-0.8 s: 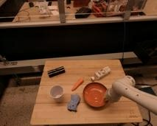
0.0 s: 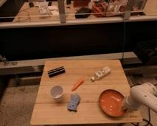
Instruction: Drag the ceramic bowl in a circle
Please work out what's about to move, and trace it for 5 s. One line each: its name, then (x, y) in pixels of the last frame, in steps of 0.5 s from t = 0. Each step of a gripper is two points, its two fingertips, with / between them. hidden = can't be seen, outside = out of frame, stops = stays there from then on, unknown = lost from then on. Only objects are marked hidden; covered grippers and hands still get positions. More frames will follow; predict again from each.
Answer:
orange ceramic bowl: (113, 103) (126, 99) (117, 89) (110, 95) (103, 100) (103, 103) (107, 104) (111, 106) (113, 106) stops
robot's right gripper: (126, 113)/(125, 112) (139, 112)/(137, 111) (128, 99)/(127, 98) (112, 101)/(111, 100) (109, 107)/(108, 107) (126, 112)/(118, 109) (135, 115)/(116, 108) stops

